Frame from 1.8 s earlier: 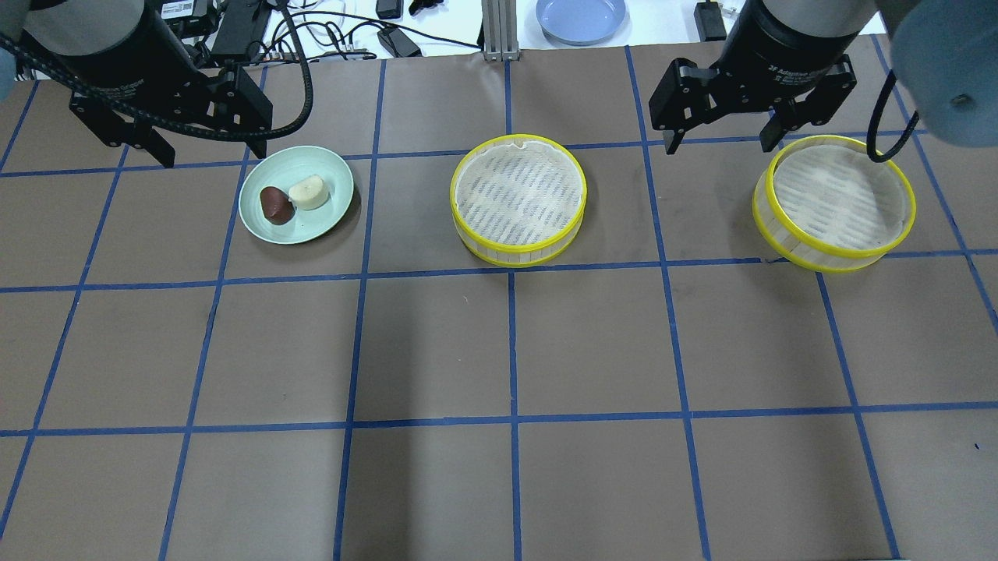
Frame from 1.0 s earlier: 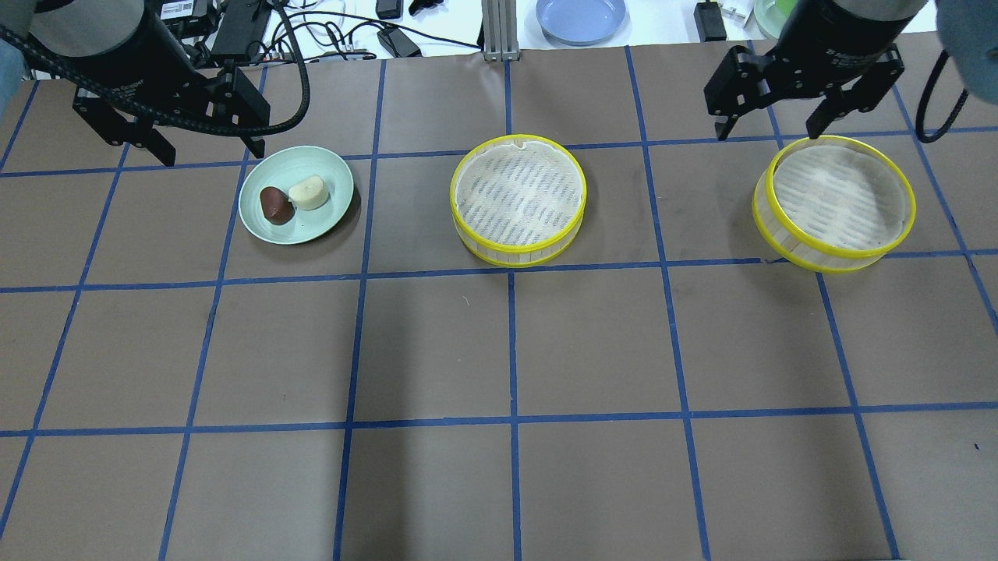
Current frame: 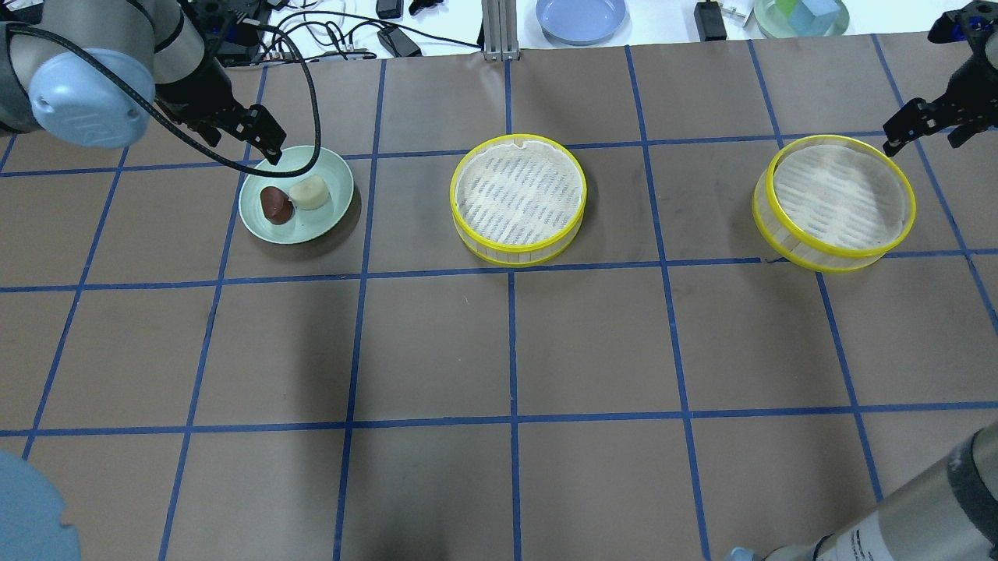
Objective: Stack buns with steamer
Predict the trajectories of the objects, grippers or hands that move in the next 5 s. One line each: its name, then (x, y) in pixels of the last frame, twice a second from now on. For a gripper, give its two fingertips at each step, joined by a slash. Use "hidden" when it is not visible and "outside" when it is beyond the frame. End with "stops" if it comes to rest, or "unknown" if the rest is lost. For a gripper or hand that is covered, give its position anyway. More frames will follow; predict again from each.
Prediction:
white bun: (309, 192) (309, 192) (309, 192) (304, 192) (341, 154) (412, 156) (478, 167) stops
yellow-rimmed steamer tray: (834, 203) (834, 203) (834, 203) (834, 203) (838, 197) (824, 179) (804, 162) (788, 158) (778, 155) (698, 150) (587, 144)
robot's left gripper: (222, 144)/(278, 160) (275, 166)/(318, 187) (292, 177)/(328, 199) (307, 185)/(317, 190) (343, 147)/(350, 148) (427, 139)/(431, 138) (478, 166)/(482, 164) (473, 179)/(503, 162) (464, 175)/(510, 150) (425, 163)/(474, 142) (311, 154)/(364, 145)
robot's right gripper: (889, 151)/(950, 143) (885, 181)/(939, 172) (882, 187)/(923, 179) (887, 190)/(900, 188) (897, 185)/(901, 184) (897, 158)/(902, 157) (872, 149)/(877, 149) (854, 144)/(859, 144) (850, 146)/(856, 145) (791, 143)/(796, 143) (657, 149)/(662, 150)

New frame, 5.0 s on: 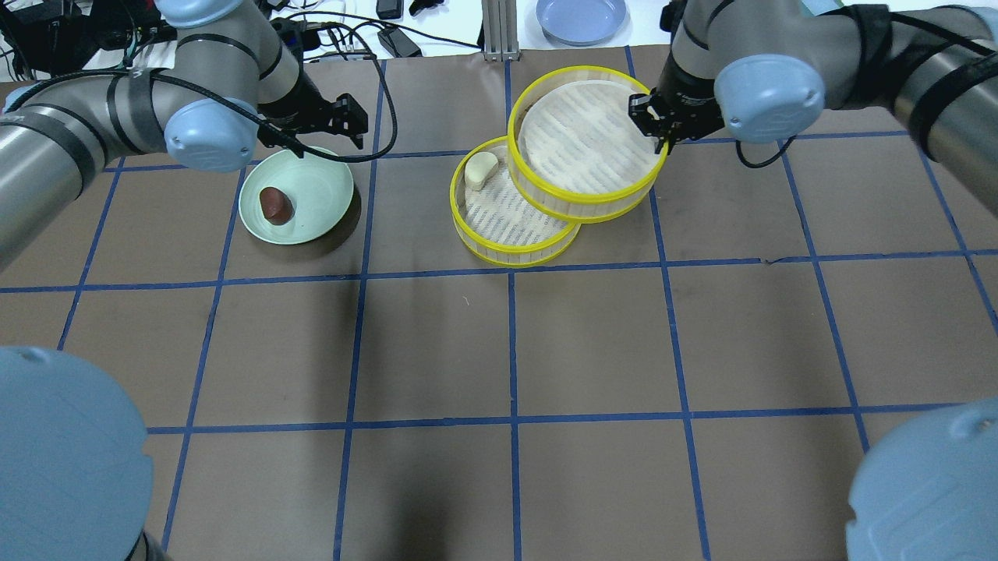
brown bun: (276, 204) (276, 204) (276, 204) (275, 201) (293, 171) (361, 146) (451, 141) (492, 162) (487, 185) (481, 187) (475, 190)
yellow-rimmed steamer tray: (588, 143) (529, 152) (520, 166) (519, 174) stops
robot's left gripper: (313, 154)/(366, 145) (249, 176)/(301, 166) (256, 205)/(303, 190) (271, 208)/(292, 201) (282, 173)/(290, 169) (357, 134)/(361, 131) (457, 140)/(461, 136) (492, 163)/(511, 143) (478, 164)/(521, 120) (460, 152)/(506, 111) (351, 135)/(410, 112)
robot's right gripper: (659, 149)/(664, 150) (590, 166)/(595, 167) (586, 181)/(591, 182) (586, 188)/(591, 190) (582, 190)/(597, 194) (573, 171)/(628, 180) (645, 136)/(719, 136) (681, 123)/(764, 112) stops

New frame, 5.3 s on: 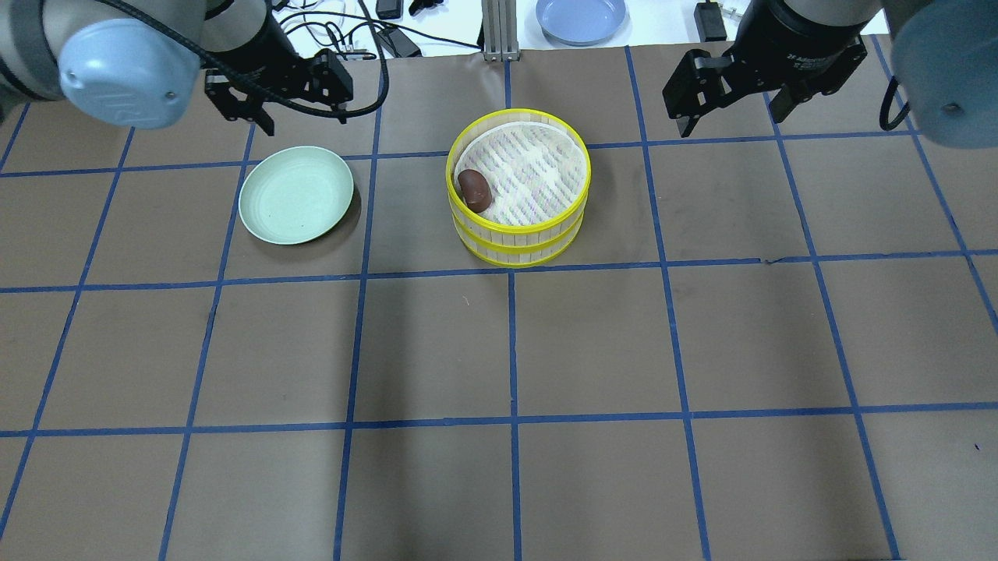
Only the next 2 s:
robot's left gripper: (280, 132)/(345, 120) (212, 140)/(284, 137) (202, 139)/(277, 136) (195, 147)/(273, 143) (194, 152)/(272, 148)

